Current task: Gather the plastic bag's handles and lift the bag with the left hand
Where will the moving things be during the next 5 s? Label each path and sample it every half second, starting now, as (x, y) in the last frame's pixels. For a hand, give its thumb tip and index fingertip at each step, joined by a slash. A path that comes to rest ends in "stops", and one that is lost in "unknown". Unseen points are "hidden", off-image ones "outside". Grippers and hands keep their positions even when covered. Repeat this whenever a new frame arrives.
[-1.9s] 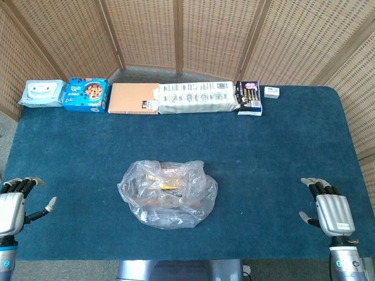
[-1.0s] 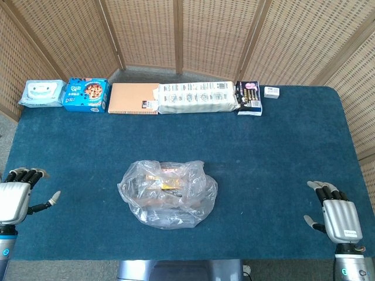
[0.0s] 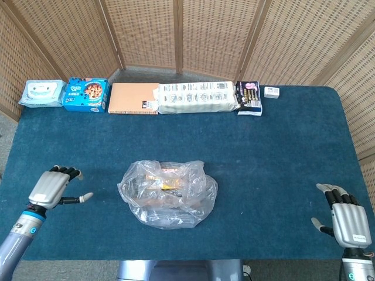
left hand: (93, 194)/(82, 178) (109, 199)/(104, 181) (126, 202)/(124, 184) (139, 199)/(138, 181) (144, 193)/(145, 175) (141, 186)/(148, 168) (141, 184)/(152, 167) (144, 187)/(156, 171) (143, 185)/(154, 168) (136, 180)/(149, 162) (135, 181)/(148, 164)
right hand: (312, 218)/(317, 184) (316, 220)/(322, 186) (319, 221)/(326, 188) (321, 223)/(329, 189) stops

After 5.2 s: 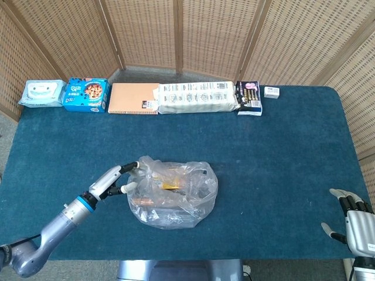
left hand: (137, 184)/(148, 167) (139, 186)/(145, 170) (149, 188)/(154, 178) (149, 177)/(161, 171) (137, 158)/(163, 160) (124, 146)/(151, 159) (111, 140)/(130, 161) (121, 144)/(149, 155) (137, 144)/(165, 158) (130, 136)/(156, 159) (121, 136)/(143, 160)
right hand: (322, 223)/(330, 190) (321, 223)/(329, 189) (322, 223)/(330, 190) (323, 223)/(331, 190) (323, 223)/(332, 190) (322, 223)/(331, 189) (321, 223)/(330, 189) (321, 222)/(329, 189) (321, 222)/(330, 189) (319, 221)/(328, 188) (307, 216)/(311, 183)

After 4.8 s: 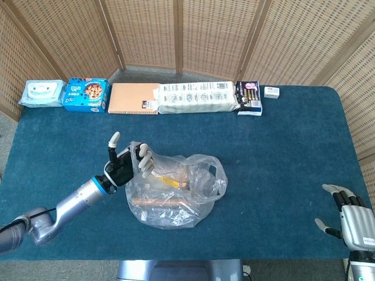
left hand: (118, 133)/(141, 155) (125, 141)/(146, 166) (131, 147)/(151, 174) (131, 149)/(151, 177) (131, 148)/(152, 177) (132, 147)/(153, 175) (135, 145)/(155, 173) (133, 143)/(154, 169) (128, 140)/(150, 166) (128, 139)/(151, 164) (128, 137)/(152, 161)
right hand: (315, 219)/(322, 186) (294, 212)/(295, 179) (271, 207)/(269, 176) (250, 204)/(245, 174) (232, 200)/(227, 169) (222, 198)/(218, 165) (217, 195)/(213, 161) (215, 189)/(213, 153) (218, 182)/(220, 145) (218, 177)/(226, 137) (215, 177)/(224, 134)

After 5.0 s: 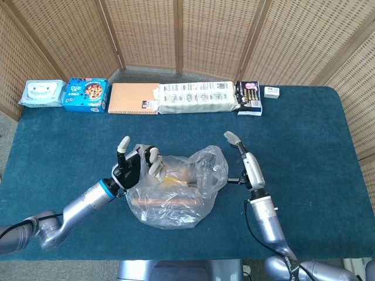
left hand: (128, 137)/(152, 161) (132, 137)/(156, 162) (133, 136)/(156, 160) (128, 133)/(153, 154) (125, 132)/(150, 152) (142, 136)/(165, 155) (156, 136)/(183, 152) (168, 137)/(197, 150) (181, 140)/(210, 152) (191, 145)/(218, 155) (195, 148)/(222, 158)
right hand: (215, 177)/(224, 134) (213, 172)/(227, 125) (216, 160)/(226, 128) (221, 157)/(231, 122) (224, 156)/(237, 119) (228, 162)/(241, 122) (225, 156)/(238, 114) (220, 155)/(230, 110) (215, 158)/(220, 111) (208, 155)/(215, 108) (206, 154)/(214, 106)

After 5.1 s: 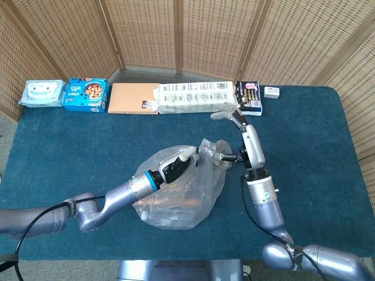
clear plastic bag with groceries: (179, 184) (180, 184) (180, 182) (179, 181) (179, 180) (179, 181) (178, 180) (178, 178) (178, 176) (178, 171) (178, 163)
left hand: (195, 148)/(223, 159) (196, 146)/(220, 165) (193, 144)/(215, 165) (178, 135)/(211, 154) (173, 131)/(208, 151) (179, 135)/(204, 159) (175, 130)/(200, 154) (170, 125)/(195, 148) (169, 119)/(193, 143) (175, 111)/(193, 135) (186, 104)/(184, 126)
right hand: (206, 153)/(213, 105) (201, 146)/(209, 102) (201, 142)/(210, 97) (212, 136)/(221, 92) (216, 136)/(227, 90) (212, 140)/(221, 95) (213, 141)/(223, 97) (223, 141)/(233, 97) (238, 140)/(251, 96) (256, 139)/(270, 97) (266, 139)/(284, 98)

